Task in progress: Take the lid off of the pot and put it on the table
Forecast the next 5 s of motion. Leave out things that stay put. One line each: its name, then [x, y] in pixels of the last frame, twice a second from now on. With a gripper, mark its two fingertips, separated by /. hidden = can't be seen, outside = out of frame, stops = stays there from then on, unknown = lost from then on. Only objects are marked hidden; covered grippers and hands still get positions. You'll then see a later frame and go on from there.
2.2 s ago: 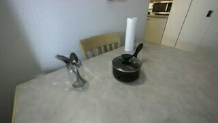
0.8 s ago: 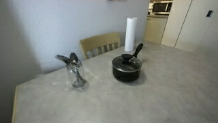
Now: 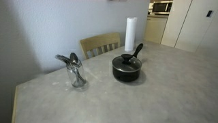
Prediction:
gripper: outside outside outside outside outside outside outside outside outside [198, 34]/[198, 37] [197, 34]/[196, 37]

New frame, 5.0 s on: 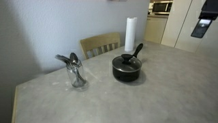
gripper: [197, 34]/[196, 37] [179, 32]/[176, 35] [153, 36]/[148, 41] [151, 37]/[146, 42] [149, 42]/[144, 47] [139, 41]/[136, 47] [132, 49]/[132, 55] [127, 54]/[127, 61] [126, 58]/[126, 62] [127, 59]/[127, 61] [128, 55]/[128, 58]

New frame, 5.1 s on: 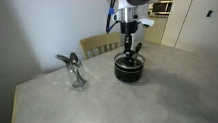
glass lid with black knob: [129, 60] [132, 52] [145, 44] [166, 41] [173, 46] [175, 54] [174, 59] [174, 61] [172, 61] [170, 61] [170, 61]
gripper: [128, 55]/[128, 57] [130, 46]/[130, 49] [145, 39]/[144, 41] [167, 36]/[168, 38] [173, 41]/[174, 43] [174, 51]/[176, 53] [173, 55]/[175, 58] [173, 57]/[174, 60] [171, 57]/[172, 60] [169, 57]/[170, 60] [168, 58]/[170, 60]

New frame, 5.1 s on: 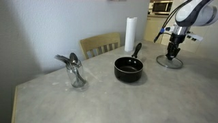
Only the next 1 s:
gripper: [168, 57]/[170, 60] [169, 53]/[173, 58] [175, 38]/[180, 42]

